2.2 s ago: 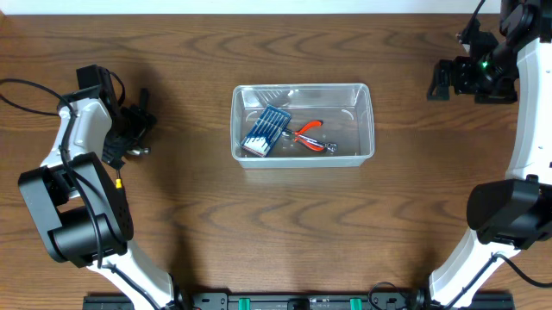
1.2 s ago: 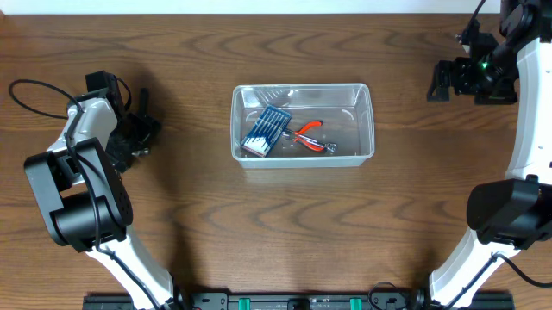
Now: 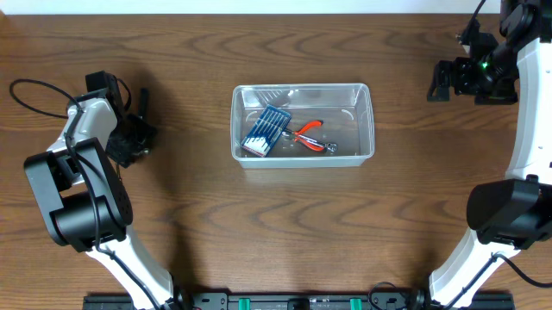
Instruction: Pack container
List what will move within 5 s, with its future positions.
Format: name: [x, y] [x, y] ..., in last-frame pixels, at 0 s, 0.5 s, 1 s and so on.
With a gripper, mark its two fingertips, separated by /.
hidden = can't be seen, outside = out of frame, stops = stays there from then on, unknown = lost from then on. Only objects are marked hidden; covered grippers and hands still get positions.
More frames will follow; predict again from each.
small hammer with black handle: [141, 123] [141, 123] [141, 122] [143, 121] [146, 119] [149, 118] [149, 118] [150, 116] [159, 91] [208, 110] [256, 130]
robot's left gripper: [133, 160]/[150, 141] [133, 156]/[148, 140] [135, 154]/[146, 141] [137, 152]/[144, 143] [139, 149]/[143, 144] [140, 147]/[143, 144] [140, 147]/[142, 144] [138, 146]/[141, 143] [150, 115]/[154, 113] [245, 109]/[249, 111] [257, 134]/[261, 135]

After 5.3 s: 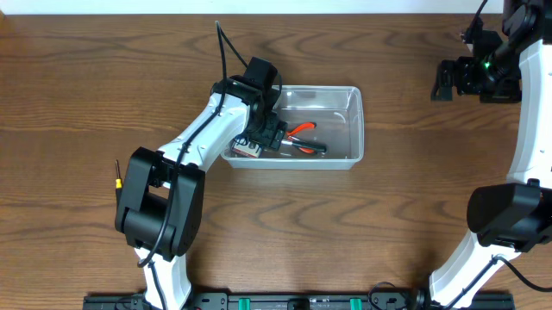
robot's left gripper: [244, 129]/[276, 141] [198, 92]/[244, 103] [77, 181]/[118, 153] [91, 201]/[127, 174] [106, 200]/[143, 181] [107, 204]/[143, 186] [108, 205]/[145, 187] [115, 203]/[139, 191] [117, 199]/[135, 190] [120, 197]/[131, 190] [122, 195]/[129, 191]

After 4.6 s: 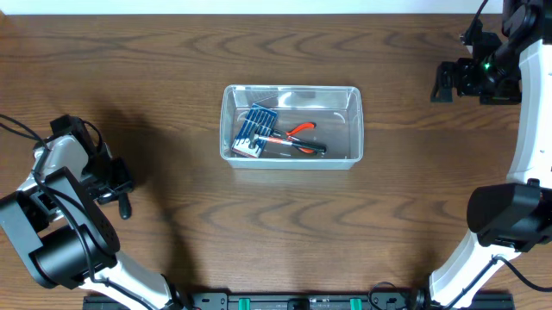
black and yellow screwdriver: [122, 190] [121, 189] [128, 182] [139, 170] hidden hidden hidden [304, 137] stops
robot's left gripper: [121, 196]/[130, 191] [123, 194]/[127, 192] [124, 194]/[127, 192] [133, 184]/[135, 183] [214, 112]/[217, 113] [282, 112]/[283, 114] [277, 129]/[279, 133] [269, 122]/[280, 144] [247, 89]/[275, 122] [121, 100]/[171, 97] [125, 147]/[178, 147]
robot's right gripper: [433, 99]/[480, 101] [433, 99]/[480, 101] [433, 99]/[480, 101] [433, 99]/[480, 101] [433, 97]/[480, 100] [429, 94]/[475, 97] [429, 93]/[474, 97] [429, 93]/[474, 97] [429, 71]/[475, 72] [386, 29]/[435, 16] [421, 49]/[483, 39]

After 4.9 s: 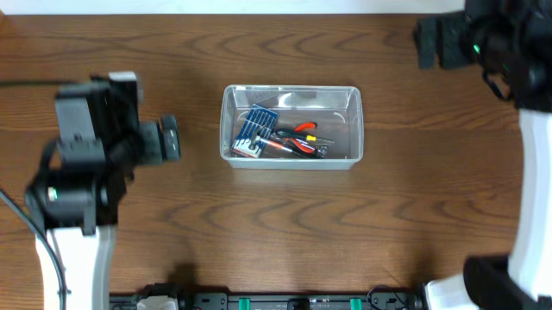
robot's left gripper: [120, 132]/[174, 130] [126, 189]/[179, 186] [133, 181]/[187, 186] [136, 179]/[189, 188] [136, 179]/[190, 188] [136, 179]/[190, 188] [136, 179]/[190, 188] [136, 179]/[190, 188] [136, 179]/[190, 188] [136, 179]/[190, 188] [139, 188]/[191, 197]
robot's right gripper: [418, 36]/[479, 23] [391, 148]/[446, 136] [400, 181]/[454, 174] [407, 180]/[461, 175] [417, 183]/[473, 182] [421, 182]/[473, 186] [412, 167]/[465, 166] [405, 177]/[455, 174] [415, 174]/[463, 179] stops

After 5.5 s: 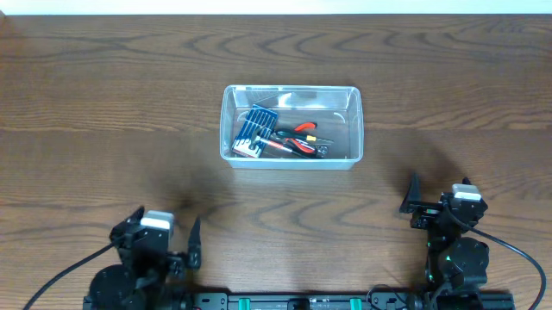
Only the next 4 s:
robot's left gripper: [147, 208]/[198, 218] [154, 165]/[203, 175] [154, 174]/[200, 176] [153, 175]/[198, 175] [161, 175]/[206, 176] stops

